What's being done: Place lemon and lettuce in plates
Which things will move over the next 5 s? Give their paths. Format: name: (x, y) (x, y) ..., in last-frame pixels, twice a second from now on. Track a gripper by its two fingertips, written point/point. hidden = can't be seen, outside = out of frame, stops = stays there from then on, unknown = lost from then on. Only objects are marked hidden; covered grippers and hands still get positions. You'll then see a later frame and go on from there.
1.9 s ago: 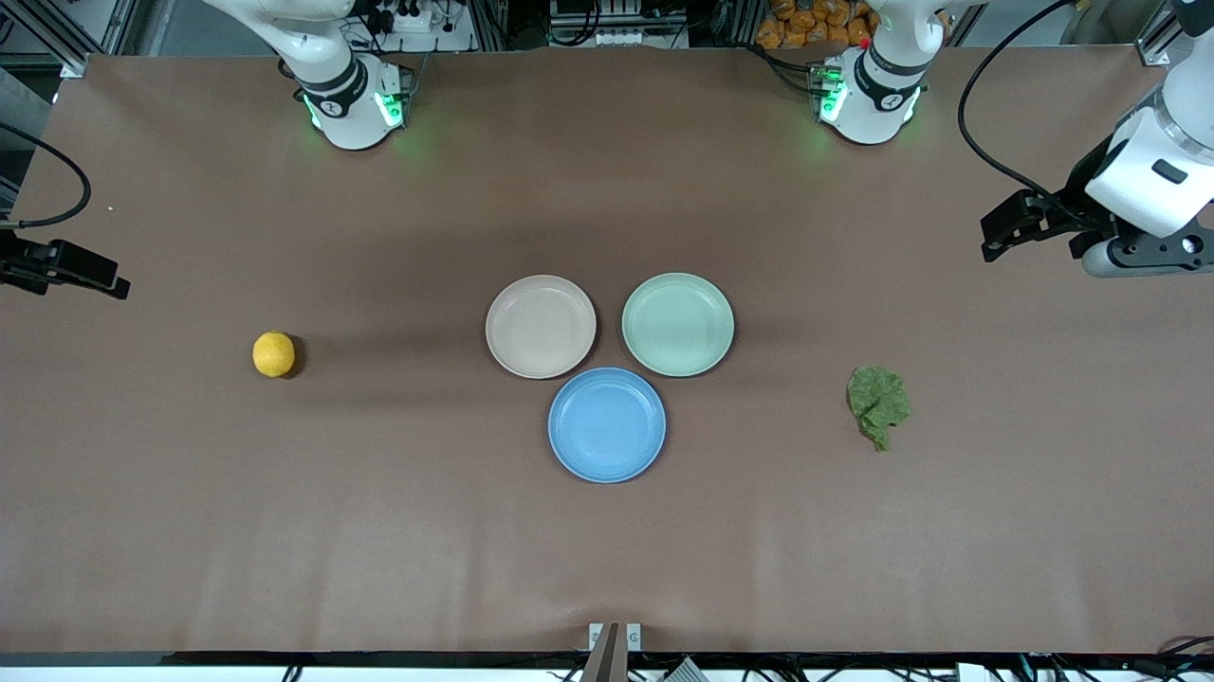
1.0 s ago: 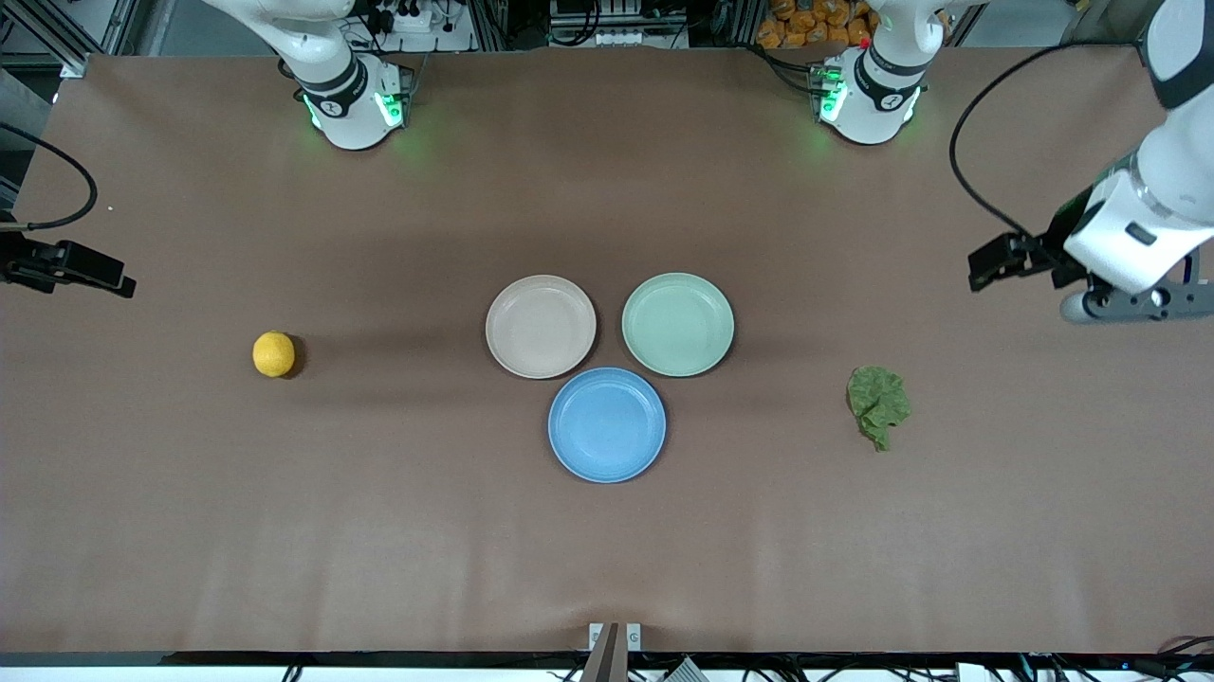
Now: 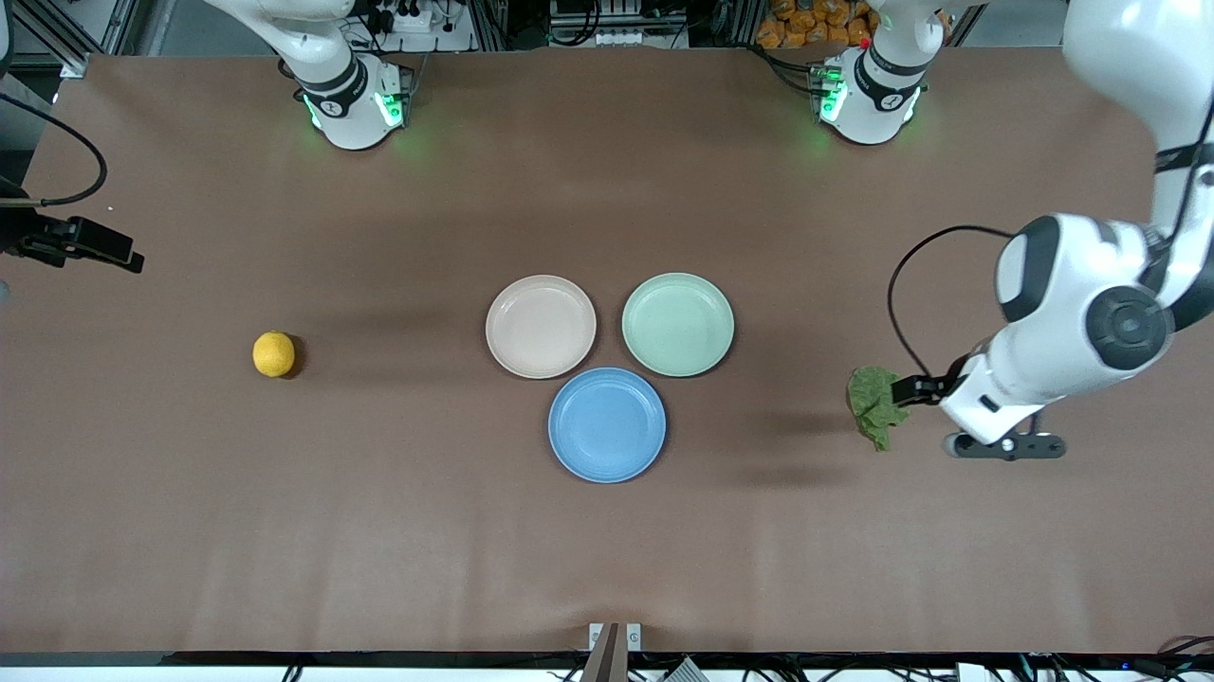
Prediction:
green lettuce leaf: (878, 404) (878, 404) (878, 404) (878, 404) (878, 405) (863, 405) (838, 403) (812, 398) hidden hidden hidden
robot's left gripper: (902, 402)/(964, 402) (877, 412)/(931, 414) (861, 410)/(911, 411) (854, 411)/(902, 414) (864, 420)/(882, 421) (866, 422)/(870, 422) (820, 417)/(824, 418) (786, 406)/(790, 406) (715, 380)/(718, 380) (669, 340)/(672, 339) (670, 317)/(678, 314)
robot's right gripper: (68, 261)/(139, 266) (56, 263)/(126, 270) (73, 273)/(141, 280) (106, 290)/(170, 294) (162, 310)/(219, 314) (186, 317)/(240, 321) (209, 328)/(260, 332) (221, 339)/(270, 342) (236, 345)/(283, 346) (246, 350)/(291, 351) (257, 354)/(301, 355)

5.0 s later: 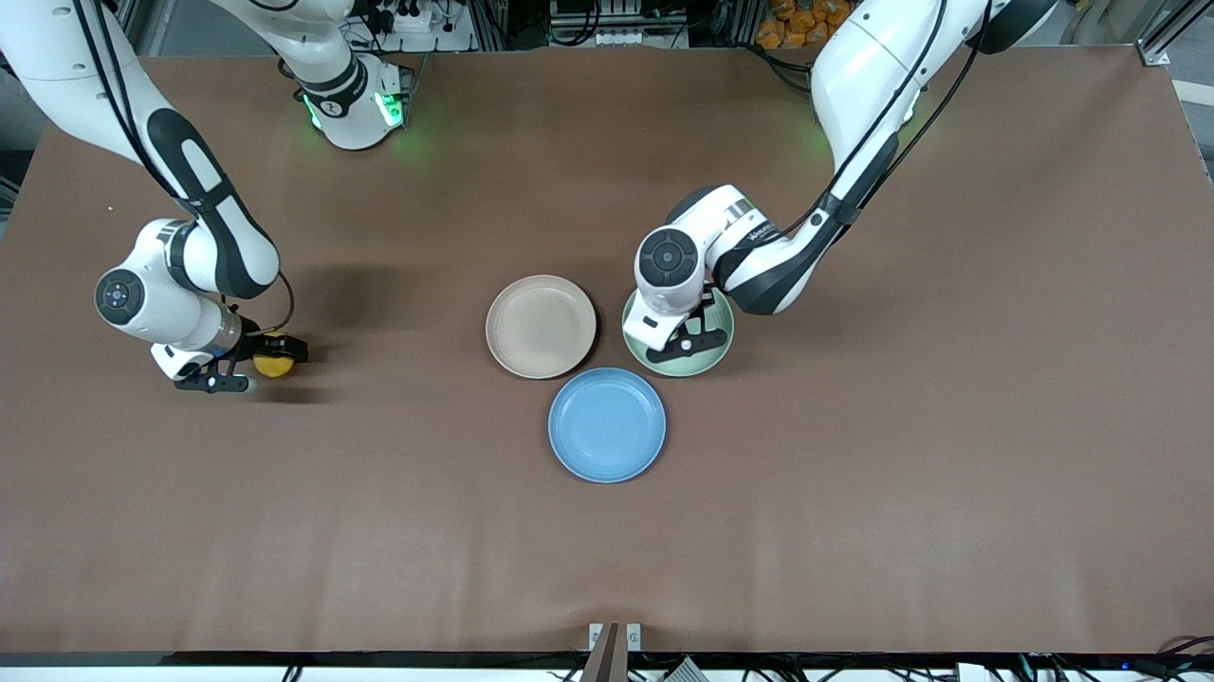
yellow lemon: (275, 354) (272, 357) (287, 368) (302, 380) (328, 384) (391, 365) (447, 348) (485, 338) (508, 341) (525, 343) (525, 343)
robot's left gripper: (670, 317)/(678, 314) (648, 321)/(692, 309) (655, 336)/(706, 321) (690, 365)/(743, 344) (727, 382)/(784, 363) (778, 386)/(838, 369) (818, 390)/(881, 376) (850, 388)/(914, 375) (890, 386)/(957, 375) (918, 385)/(987, 376) (953, 371)/(1024, 364)
robot's right gripper: (257, 354)/(301, 355) (265, 356)/(295, 357) (264, 364)/(294, 364) (273, 377)/(305, 377) (320, 388)/(352, 390) (381, 370)/(414, 376) (434, 345)/(468, 351) (475, 329)/(508, 334) (503, 332)/(535, 338) (513, 335)/(544, 341) (505, 333)/(551, 344)

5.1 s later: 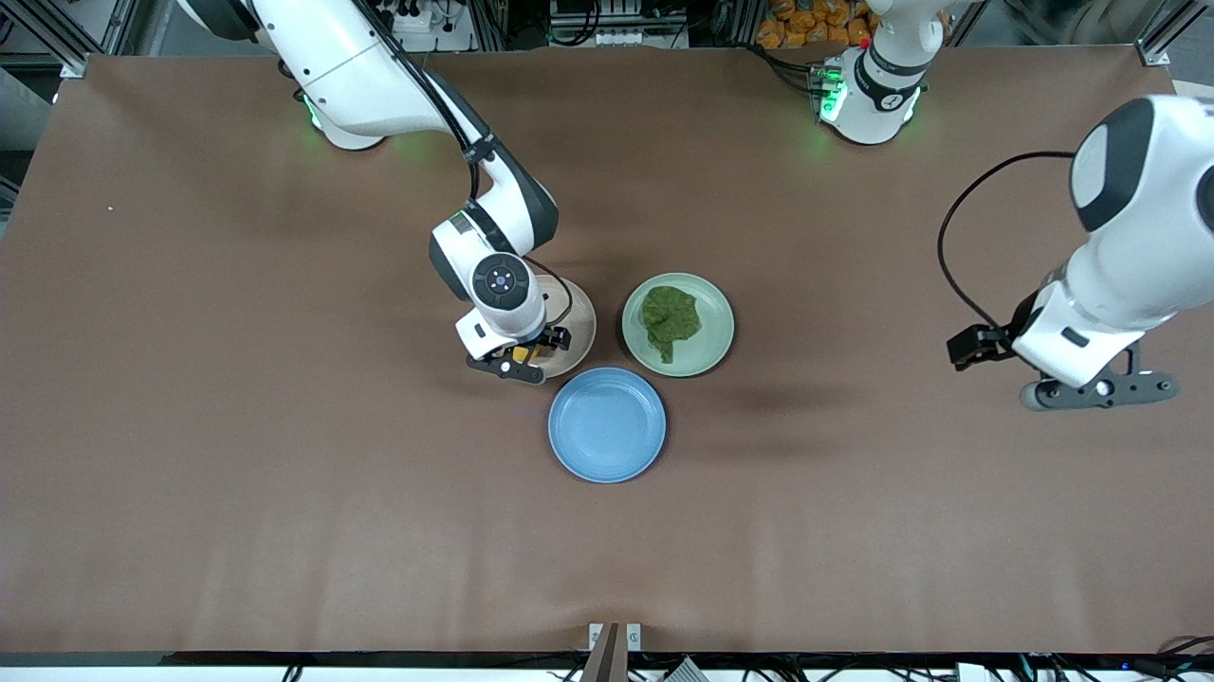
robot's left gripper: (960, 366)/(1032, 359) (980, 337)/(1057, 331) (993, 308)/(1072, 302) (1014, 271)/(1098, 263) (1048, 247)/(1134, 242) (1055, 227)/(1144, 222) (1055, 227)/(1143, 222) (1058, 228)/(1145, 223) (1057, 231)/(1144, 226) (1055, 233)/(1142, 228) (1047, 240)/(1132, 235)
robot's right gripper: (504, 333)/(551, 344) (498, 343)/(545, 357) (468, 348)/(518, 363) (423, 354)/(479, 360) (316, 335)/(380, 337) (201, 311)/(268, 307) (131, 288)/(202, 287) (75, 267)/(148, 265) (57, 279)/(132, 278) (52, 275)/(127, 274) (48, 267)/(124, 266)

